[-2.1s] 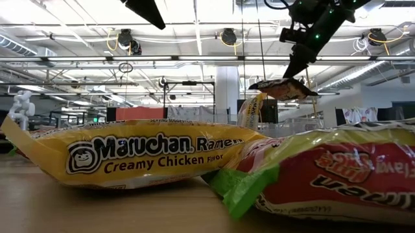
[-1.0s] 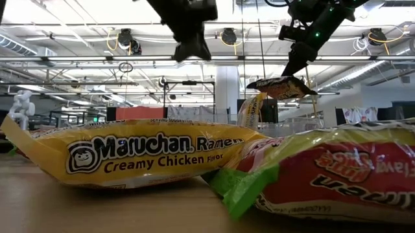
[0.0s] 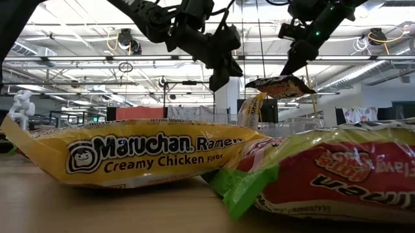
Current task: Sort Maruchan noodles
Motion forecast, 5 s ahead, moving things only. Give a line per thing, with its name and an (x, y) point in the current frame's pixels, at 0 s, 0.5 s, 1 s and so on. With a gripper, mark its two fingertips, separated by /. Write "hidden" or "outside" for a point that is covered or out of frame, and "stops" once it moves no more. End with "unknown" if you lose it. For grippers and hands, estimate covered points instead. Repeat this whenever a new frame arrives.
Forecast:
robot's left gripper: (243, 72)/(243, 75) (243, 77)/(243, 80) (244, 77)/(244, 79) (244, 71)/(245, 73) (246, 70)/(247, 70) (245, 74)/(246, 76) (244, 78)/(244, 79) (246, 88)/(246, 90) (249, 80)/(250, 82) (251, 78)/(252, 80) (249, 82)/(249, 82)

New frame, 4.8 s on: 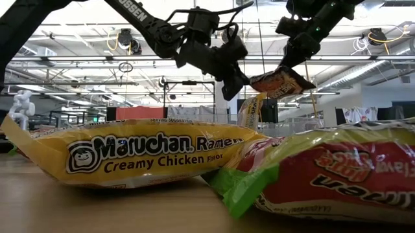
black and orange ramen packet: (281, 82) (281, 83) (277, 93) (264, 108) (257, 102) (260, 92) (265, 91) (270, 91) (274, 71) stops
robot's left gripper: (251, 82)/(251, 82) (249, 82)/(249, 82) (248, 85)/(249, 85) (248, 88)/(248, 88) (251, 75)/(251, 75) (256, 65)/(256, 65) (258, 64)/(258, 64) (269, 55)/(269, 55) (275, 33)/(275, 33) stops
robot's right gripper: (275, 75)/(275, 75) (275, 75)/(275, 75) (274, 74)/(274, 74) (275, 74)/(275, 74) (273, 73)/(273, 73) (276, 75)/(277, 74) (280, 63)/(282, 63) (292, 59)/(290, 60) (297, 63)/(295, 64) (296, 61)/(294, 62) (291, 61)/(290, 61)

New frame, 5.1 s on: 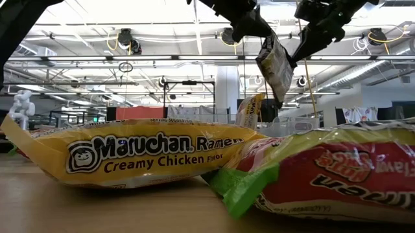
black and orange ramen packet: (276, 68) (275, 68) (274, 68) (274, 68) (274, 68) (272, 67) (271, 67) (271, 69) (276, 77) (283, 87) (280, 86)
robot's left gripper: (274, 34)/(274, 34) (274, 34)/(274, 34) (274, 35)/(274, 35) (273, 36)/(273, 36) (273, 36)/(273, 36) (274, 34)/(274, 34) (274, 34)/(274, 34) (272, 37)/(272, 37) (277, 55)/(277, 55) (275, 60)/(275, 60) (276, 55)/(276, 55)
robot's right gripper: (292, 62)/(291, 62) (293, 62)/(291, 62) (295, 61)/(293, 62) (300, 64)/(298, 65) (297, 62)/(295, 63) (292, 67)/(290, 68) (289, 69)/(289, 69) (289, 70)/(289, 70) (292, 67)/(292, 67) stops

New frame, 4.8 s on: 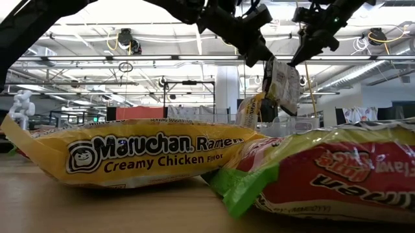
black and orange ramen packet: (281, 87) (278, 85) (285, 93) (292, 101) (292, 103) (268, 103) (271, 106) (278, 107) (285, 100) (292, 113) (295, 116)
robot's left gripper: (275, 57)/(275, 57) (275, 56)/(275, 56) (279, 73)/(279, 73) (273, 82)/(273, 82) (272, 82)/(272, 82) (266, 74)/(266, 74) (274, 72)/(274, 72) (279, 78)/(279, 78) (285, 68)/(285, 68) (290, 82)/(290, 82) (287, 92)/(287, 92)
robot's right gripper: (291, 65)/(291, 65) (291, 65)/(291, 65) (294, 67)/(294, 67) (290, 65)/(290, 65) (290, 64)/(290, 64) (290, 65)/(290, 65) (290, 65)/(290, 65) (289, 64)/(289, 64) (289, 64)/(289, 64) (290, 64)/(289, 64) (299, 70)/(298, 70)

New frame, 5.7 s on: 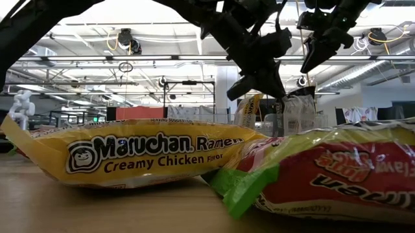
robot's left gripper: (284, 97)/(284, 97) (283, 94)/(282, 96) (289, 90)/(287, 93) (283, 84)/(281, 88) (285, 77)/(284, 80) (254, 38)/(254, 40) (207, 20)/(208, 20) (169, 15)/(169, 14) outside outside outside
robot's right gripper: (303, 73)/(302, 73) (301, 71)/(299, 71) (300, 71)/(298, 71) (300, 71)/(298, 71) (299, 70)/(298, 70) (300, 61)/(299, 61) (316, 21)/(313, 24) outside/(325, 1) outside/(315, 2) (311, 21)/(305, 26) (302, 53)/(295, 54)

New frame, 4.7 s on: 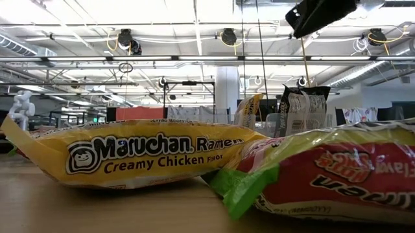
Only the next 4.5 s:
robot's right gripper: (302, 32)/(296, 35) (319, 59)/(309, 60) (372, 79)/(355, 79) outside/(403, 88) outside outside outside outside outside outside

